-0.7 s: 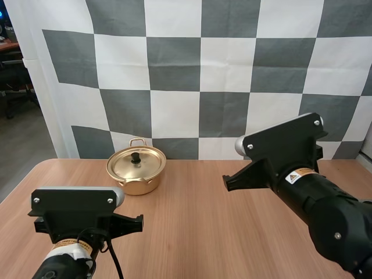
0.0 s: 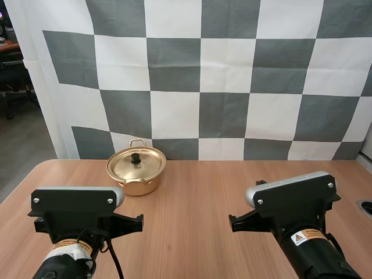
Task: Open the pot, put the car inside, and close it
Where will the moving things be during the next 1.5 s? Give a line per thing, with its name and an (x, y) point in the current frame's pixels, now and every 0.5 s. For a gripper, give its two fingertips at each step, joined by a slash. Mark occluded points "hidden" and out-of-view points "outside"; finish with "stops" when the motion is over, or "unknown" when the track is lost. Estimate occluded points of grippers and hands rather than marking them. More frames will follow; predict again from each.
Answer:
robot's right gripper: (261, 187)/(261, 187) (251, 202)/(251, 202) stops

